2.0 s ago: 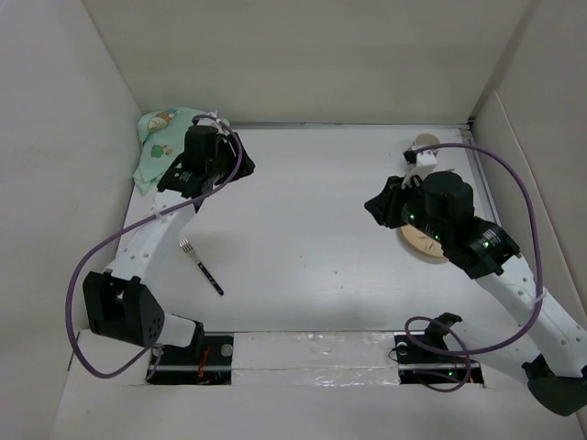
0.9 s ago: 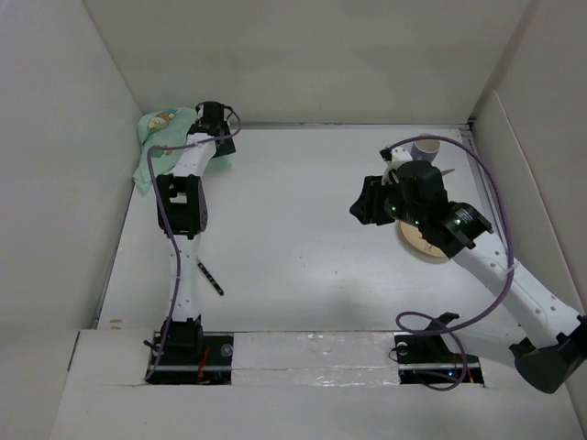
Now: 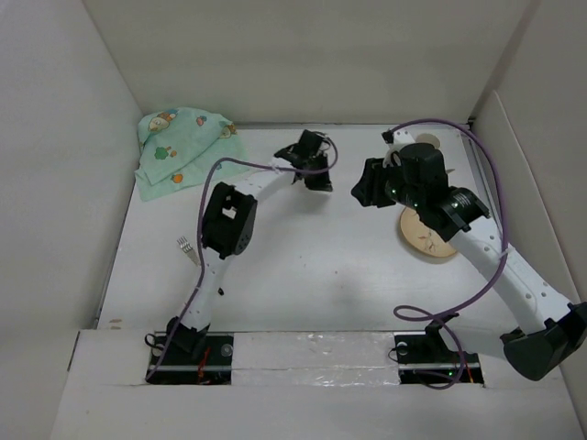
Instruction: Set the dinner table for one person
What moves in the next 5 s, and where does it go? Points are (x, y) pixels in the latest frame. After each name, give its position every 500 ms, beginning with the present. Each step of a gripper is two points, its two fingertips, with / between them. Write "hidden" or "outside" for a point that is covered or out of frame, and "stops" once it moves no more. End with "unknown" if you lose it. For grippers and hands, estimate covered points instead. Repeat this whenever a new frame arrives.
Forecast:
green patterned placemat: (186, 151) (186, 151) (186, 151) (186, 151) (187, 152) (266, 197) (297, 214) (304, 218) (304, 218) (299, 204) (300, 198)
robot's left gripper: (329, 188)/(331, 188) (230, 151)/(248, 144) (241, 158)/(260, 156) (236, 167)/(248, 167) (246, 172)/(248, 172) (347, 170)/(349, 169) (289, 165)/(303, 159) (196, 222)/(211, 211) (190, 226)/(204, 216) (196, 224)/(207, 217) (200, 222)/(203, 220)
robot's right gripper: (352, 190)/(365, 188) (353, 194)/(365, 192) (341, 204)/(353, 201) (348, 197)/(360, 194) (350, 195)/(362, 192) (355, 191)/(368, 189) (359, 216)/(359, 216) (368, 259)/(388, 264) (373, 253)/(388, 260) (358, 215)/(358, 215) (368, 207)/(381, 212)

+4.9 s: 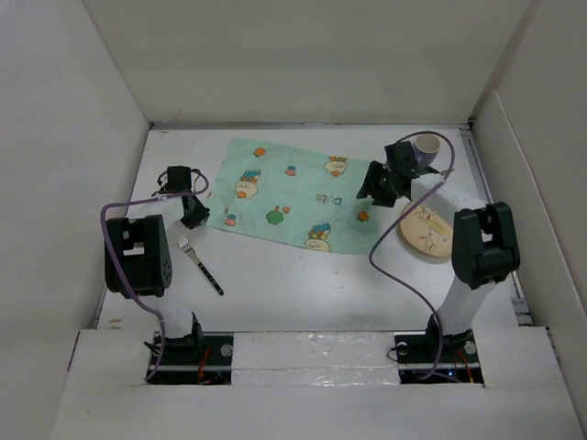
green patterned placemat: (299, 198) (301, 199) (302, 199) (302, 199) (302, 199) (302, 199) (299, 192) (295, 182) (293, 164) (298, 153) (299, 203)
robot's left gripper: (200, 223)/(205, 219) (201, 222)/(203, 221) (200, 227)/(202, 226) (192, 227)/(203, 219) (196, 223)/(204, 217) (197, 224)/(200, 222) (197, 213)/(199, 211) (167, 129)/(170, 127) (181, 97)/(183, 96) (191, 164)/(193, 163) (205, 233)/(206, 232)
robot's right gripper: (358, 197)/(372, 203) (376, 247)/(389, 254) (374, 260)/(382, 265) (375, 259)/(375, 259) (380, 256)/(380, 256) (378, 252)/(378, 252) (374, 238)/(374, 238) (407, 166)/(407, 166) (397, 113)/(397, 113) (394, 167)/(394, 167) (392, 231)/(392, 231)

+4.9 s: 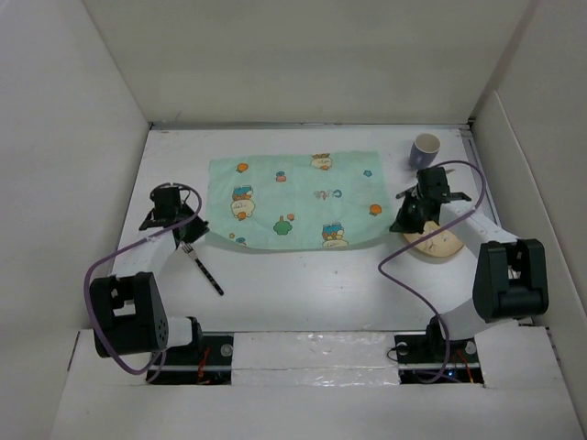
green patterned placemat: (298, 202) (304, 208) stops
beige round plate: (434, 227) (434, 227) (434, 227) (434, 227) (434, 227) (433, 227) (430, 219) (439, 193) (369, 190) (304, 203) (299, 210)
robot's left gripper: (205, 229)/(207, 228) (204, 243)/(206, 242) (206, 247)/(208, 246) (202, 242)/(209, 237) (232, 203)/(246, 197) (245, 217)/(258, 210) (246, 214)/(258, 208) (247, 211)/(258, 206) (244, 182)/(246, 181) (239, 172)/(241, 171) (240, 181)/(242, 180)
robot's right gripper: (391, 229)/(391, 229) (396, 254)/(396, 254) (400, 254)/(400, 254) (396, 246)/(408, 252) (461, 235)/(467, 248) (457, 245)/(462, 261) (450, 240)/(451, 245) (471, 236)/(471, 236) (376, 185)/(376, 185) (332, 207)/(332, 207) (324, 214)/(325, 215)

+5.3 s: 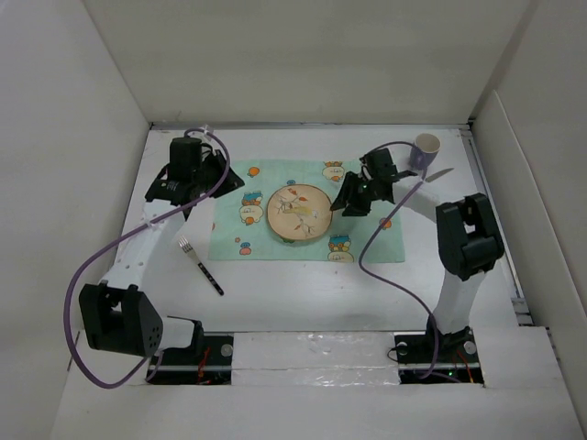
purple mug: (424, 151) (424, 151) (424, 151) (417, 149) (376, 144) (374, 162) stops
dark-handled knife: (426, 182) (426, 182) (426, 182) (426, 182) (426, 182) (426, 182) (426, 182) (426, 182) (425, 182) (425, 178) (427, 148)
robot's left gripper: (240, 183)/(243, 181) (243, 188)/(245, 187) (241, 189)/(247, 188) (240, 190)/(250, 187) (241, 191)/(254, 187) stops
robot's right gripper: (332, 208)/(342, 213) (439, 130)/(446, 135) (433, 154)/(445, 161) (439, 144)/(439, 144) (393, 142)/(393, 142) (391, 159)/(391, 159) (393, 151)/(402, 154) (419, 177)/(428, 182) (413, 189)/(421, 193) (423, 194)/(424, 194) (410, 150)/(411, 150)

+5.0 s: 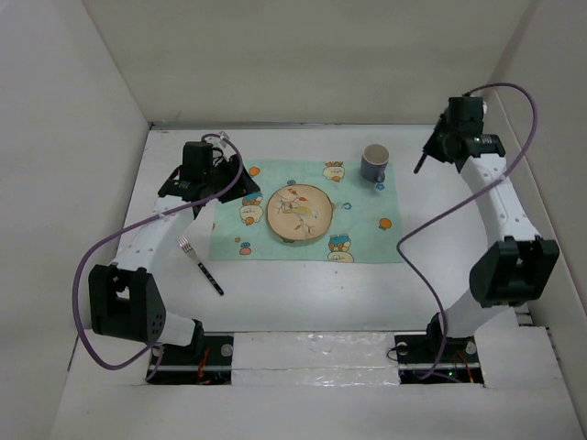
dark-handled knife: (433, 144) (363, 193) (349, 213) stops
black-handled fork: (202, 266) (202, 266) (202, 266) (202, 266) (202, 266) (202, 266) (202, 266) (200, 252) (209, 198) (240, 200) (246, 205)
robot's left gripper: (247, 191)/(258, 188) (242, 192)/(254, 189) (237, 204)/(249, 200) (226, 213)/(237, 209) (205, 240)/(218, 233) (206, 279)/(217, 270) (204, 278)/(212, 270) (201, 263)/(205, 260) (220, 196)/(224, 195) (239, 207)/(243, 207) (244, 213)/(248, 213)
robot's right gripper: (426, 150)/(427, 150) (361, 204)/(362, 204) (349, 224)/(350, 224) (351, 226)/(353, 226) (348, 211)/(361, 211) (343, 229)/(355, 228) (348, 223)/(360, 222) (358, 212)/(369, 213) (356, 216)/(366, 217) (360, 215)/(371, 217) (361, 215)/(372, 217)

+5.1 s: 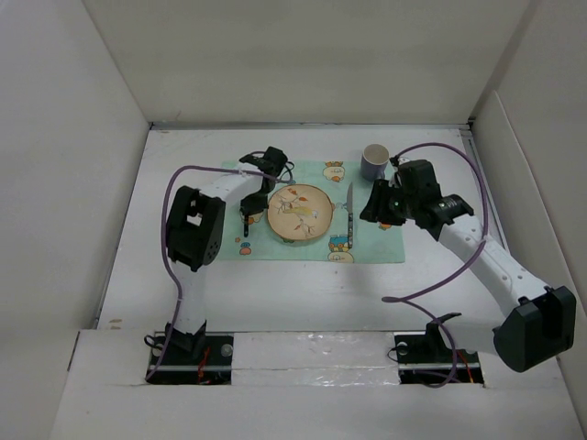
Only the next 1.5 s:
robot's left gripper: (245, 213)/(249, 213) (246, 217)/(250, 218) (241, 201)/(259, 203) (239, 145)/(261, 138)
robot's right gripper: (360, 216)/(372, 217) (360, 216)/(371, 218) (367, 212)/(373, 213) (389, 141)/(394, 142)

